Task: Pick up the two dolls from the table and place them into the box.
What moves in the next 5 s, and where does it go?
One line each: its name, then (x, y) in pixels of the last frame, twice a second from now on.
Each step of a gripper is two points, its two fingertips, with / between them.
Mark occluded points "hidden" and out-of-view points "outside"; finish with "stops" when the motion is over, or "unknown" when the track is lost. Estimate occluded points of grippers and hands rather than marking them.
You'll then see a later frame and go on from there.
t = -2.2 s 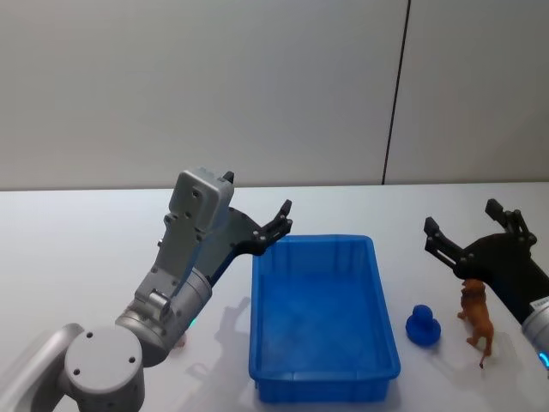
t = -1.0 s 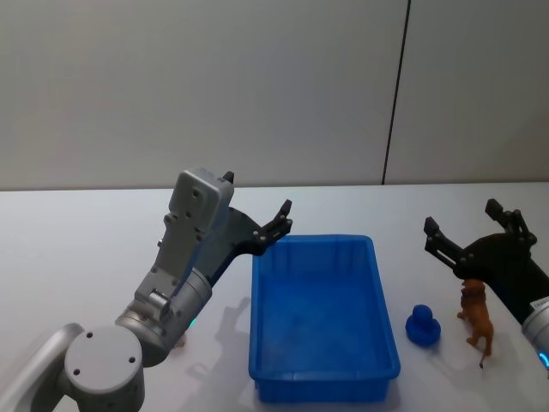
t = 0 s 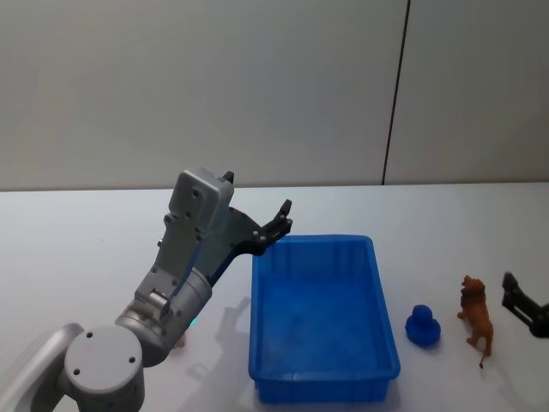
brown toy lion: (476, 316) (476, 316) (476, 316) (477, 316) (479, 314) (483, 307) (484, 271) (464, 219) (417, 187) (362, 205) (339, 238)
robot's right gripper: (505, 279)/outside (498, 313)/outside (473, 329)/(528, 318) (466, 335)/(512, 326) (475, 334)/(497, 330) (478, 329)/(494, 326) (481, 290)/(498, 286) (462, 240)/(480, 235) (414, 212)/(432, 204) (359, 229)/(375, 220) (337, 263)/(352, 254)

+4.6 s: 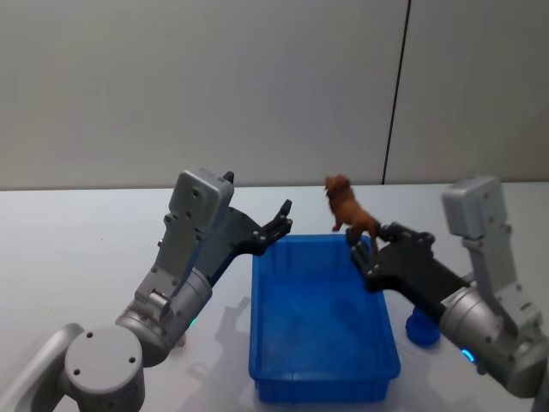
brown toy lion: (351, 210) (336, 245) (335, 285) (335, 324) stops
robot's right gripper: (352, 236)/(367, 227) (338, 269)/(353, 261) (332, 288)/(362, 273) (338, 277)/(388, 255) (414, 245)/(468, 231) (456, 278)/(511, 268) (460, 339)/(512, 327) (453, 347)/(504, 332) (443, 330)/(493, 312) (427, 343)/(475, 323) (405, 336)/(451, 314)

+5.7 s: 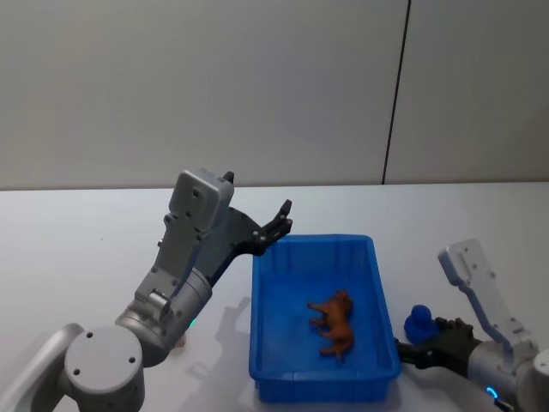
blue rubber duck: (421, 326) (412, 329) (417, 322) (434, 285) (429, 239) (393, 226) (366, 261) (360, 319) stops
robot's right gripper: (393, 345)/(436, 326) (396, 345)/(425, 332) (405, 339)/(430, 329) (423, 295)/(445, 288) (416, 242)/(435, 235) (382, 237)/(395, 231) (355, 274)/(371, 267) (332, 306)/(368, 289) (330, 287)/(375, 266) (374, 223)/(423, 210) (444, 200)/(496, 200)

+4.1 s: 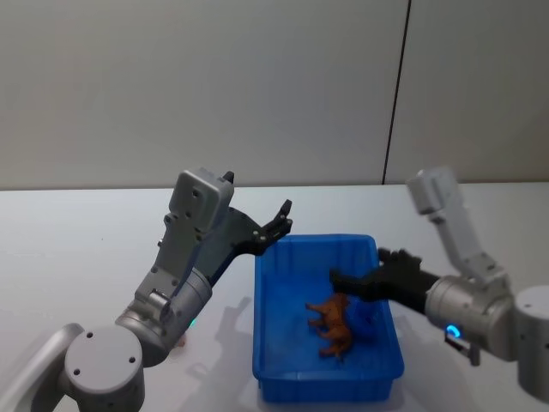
pink toy pig: (173, 314) (173, 314) (173, 314) (173, 314) (173, 314) (173, 314) (173, 314) (173, 313) (170, 305) (174, 280) (177, 255)
robot's left gripper: (230, 173)/(285, 201) (230, 173)/(285, 201) (229, 174)/(283, 202) (193, 192)/(247, 217) (156, 237)/(209, 259) (142, 279)/(192, 295) (141, 296)/(190, 308) (141, 311)/(188, 320) (152, 317)/(177, 322) (155, 307)/(174, 311) (166, 265)/(186, 269)
robot's right gripper: (334, 274)/(380, 254) (388, 215)/(438, 204) (456, 198)/(507, 201) (484, 197)/(536, 205) (493, 197)/(546, 206) stops

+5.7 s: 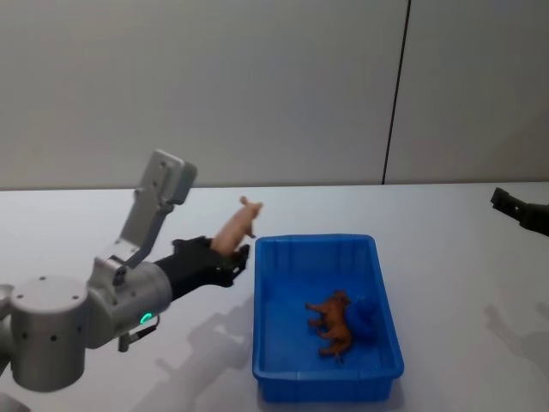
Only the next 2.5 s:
brown toy lion: (333, 324) (332, 323) (330, 323) (322, 325) stops
blue rubber duck: (363, 319) (362, 320) (360, 323) (354, 331) stops
pink toy pig: (236, 229) (271, 270) (296, 304) (282, 307) stops
robot's left gripper: (227, 238)/(245, 246) (274, 265)/(290, 276) (289, 269)/(312, 285) (283, 260)/(322, 287) (261, 227)/(305, 253) (212, 187)/(263, 209)

